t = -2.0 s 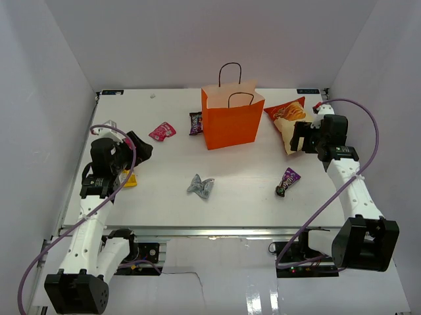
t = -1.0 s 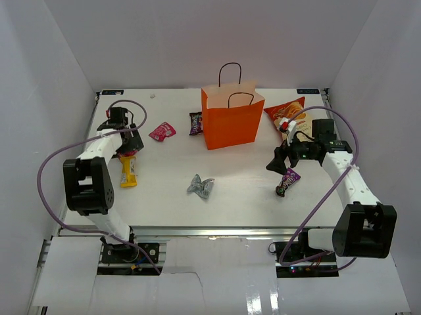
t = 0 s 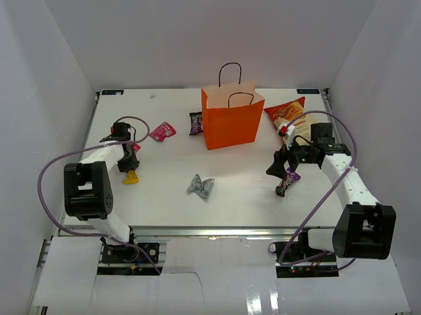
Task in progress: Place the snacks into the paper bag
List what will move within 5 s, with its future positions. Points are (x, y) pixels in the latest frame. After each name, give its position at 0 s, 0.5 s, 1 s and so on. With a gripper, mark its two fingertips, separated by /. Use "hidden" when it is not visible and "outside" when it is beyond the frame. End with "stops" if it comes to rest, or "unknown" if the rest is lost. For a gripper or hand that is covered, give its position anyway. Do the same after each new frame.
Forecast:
yellow snack bar: (130, 170) (178, 122) (216, 84) hidden hidden hidden hidden hidden hidden hidden hidden
orange and cream chip bag: (293, 124) (293, 124) (293, 124) (293, 124) (293, 124) (293, 124) (294, 125) (296, 126) (301, 130) (287, 141) (288, 148)
robot's left gripper: (128, 171)/(133, 169) (169, 130)/(172, 130) (220, 73)/(223, 75) (221, 79)/(237, 88) (184, 99)/(207, 104) (162, 163)/(181, 159) (168, 164)/(186, 160) (173, 164)/(190, 159) (190, 167)/(206, 163) (203, 158)/(217, 154) (218, 150)/(231, 143)
robot's right gripper: (266, 171)/(275, 158) (267, 171)/(277, 158) (268, 171)/(277, 157) (270, 164)/(282, 150) (283, 136)/(301, 126) (283, 120)/(300, 109) (278, 133)/(296, 125) (293, 130)/(300, 127) (305, 130)/(308, 129) (294, 138)/(294, 137) (296, 146)/(296, 146)

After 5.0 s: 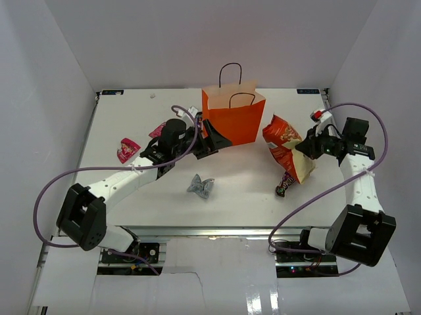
orange and cream chip bag: (288, 148) (276, 159) (264, 168) (253, 170) (239, 163) (232, 124) (230, 82) (224, 58) (224, 69) (224, 79) (224, 88)
robot's left gripper: (218, 150)/(231, 143) (231, 157)/(244, 148) (235, 167)/(242, 161) (233, 165)/(238, 162) (220, 157)/(223, 157) (199, 128)/(201, 130) (197, 73)/(200, 76) (197, 66)/(199, 69) (201, 88)/(202, 92) stops
robot's right gripper: (296, 146)/(296, 146) (277, 163)/(277, 163) (264, 165)/(264, 165) (260, 168)/(262, 163) (255, 163)/(260, 148) (263, 142)/(271, 125) (268, 145)/(277, 130) (273, 146)/(282, 131) (273, 148)/(283, 134) (273, 151)/(282, 137) (273, 153)/(282, 139)

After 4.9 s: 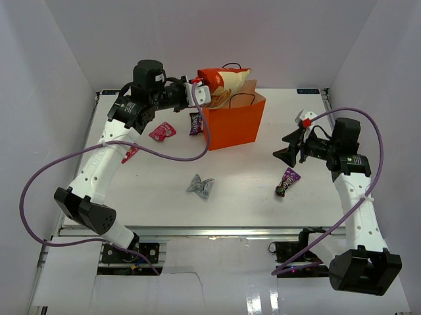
orange and cream chip bag: (224, 87) (225, 95) (226, 102) (228, 109) stops
purple and brown candy packet: (287, 182) (287, 182) (287, 182) (287, 182) (290, 169) (292, 156) (292, 127) (263, 115) (234, 102) (224, 98) (225, 98)
robot's left gripper: (202, 90)/(202, 94) (202, 88)/(204, 95) (207, 74)/(210, 88) (173, 96)/(195, 108) (163, 167)/(177, 157) (167, 181)/(176, 166) (172, 194)/(181, 177) (177, 198)/(188, 180) (180, 200)/(191, 183) (188, 198)/(201, 182) (197, 194)/(210, 181)
robot's right gripper: (273, 152)/(282, 139) (273, 152)/(282, 139) (273, 152)/(282, 139) (282, 163)/(296, 156) (284, 180)/(300, 185) (287, 183)/(290, 184) (293, 113)/(294, 112) (247, 68)/(248, 67) (231, 84)/(233, 80) (239, 83)/(247, 70) (277, 135)/(287, 126)

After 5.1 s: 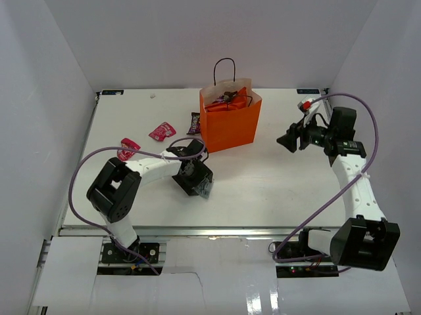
silver snack packet: (201, 186) (199, 172) (206, 121) (226, 76) (233, 88) (237, 98) (236, 98) (236, 98) (240, 99) stops
dark purple candy packet: (195, 123) (195, 123) (195, 123) (195, 123) (195, 123) (195, 123) (195, 123) (195, 123) (196, 124) (195, 124) (203, 110)
robot's left gripper: (197, 193)/(210, 181) (198, 188)/(199, 187) (202, 122)/(202, 122) (227, 84)/(228, 84) (230, 90)/(237, 96) (222, 79)/(236, 87) (161, 102)/(174, 93) (181, 124)/(193, 118) (192, 125)/(205, 122) (190, 128)/(197, 127) (185, 134)/(187, 134)
robot's right gripper: (277, 139)/(286, 131) (272, 160)/(280, 153) (267, 174)/(274, 167) (268, 173)/(275, 166) (269, 173)/(277, 165) (270, 172)/(278, 165) (271, 172)/(278, 165) (272, 172)/(280, 165) (274, 172)/(282, 165) stops

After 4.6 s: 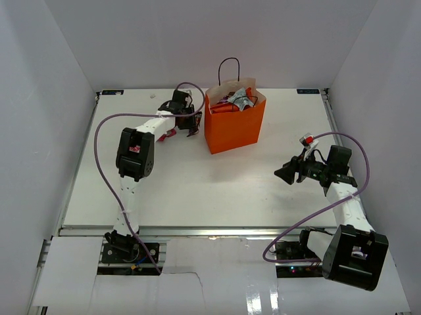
dark purple candy packet: (195, 124) (205, 107) (215, 89) (224, 78) (227, 89) stops
robot's left gripper: (190, 128)/(196, 127) (183, 130)/(184, 129) (189, 94)/(191, 94) (221, 80)/(223, 81) (218, 78)/(233, 84) (156, 120)/(178, 121) (138, 181)/(149, 168) (144, 167)/(152, 150) (150, 145)/(154, 129) (155, 144)/(157, 131) (158, 139)/(160, 133)
robot's right gripper: (275, 171)/(283, 165) (275, 171)/(283, 165) (275, 171)/(283, 165) (275, 171)/(283, 165) (272, 167)/(279, 158) (219, 172)/(213, 156) (174, 150)/(175, 135) (199, 157)/(198, 139) (258, 171)/(264, 158) (267, 165)/(276, 155) (268, 163)/(276, 154)

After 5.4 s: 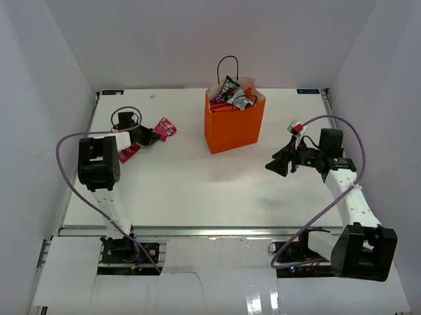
pink snack packet: (164, 129) (188, 155) (192, 171) (194, 162) (205, 111) (214, 76) (221, 100) stops
pink snack packet: (128, 150) (128, 150) (128, 150) (128, 150) (128, 150) (128, 150) hidden (128, 150) (128, 150) (145, 156) (172, 167)
robot's left gripper: (160, 137)/(160, 136) (179, 158)/(179, 157) (184, 176)/(185, 176) (185, 179)/(186, 178) (177, 157)/(186, 160) (165, 161)/(180, 161) (153, 159)/(171, 154) (116, 160)/(127, 143) (116, 156)/(128, 142) (126, 153)/(130, 149) (171, 165)/(173, 162)
robot's right gripper: (265, 165)/(272, 156) (221, 173)/(228, 157) (196, 165)/(205, 161) (192, 171)/(192, 171) (209, 112)/(209, 112) (219, 78)/(220, 77) (226, 82)/(232, 76) (266, 97)/(282, 84) (265, 150)/(277, 140) (260, 158)/(267, 144) (228, 191)/(224, 167)

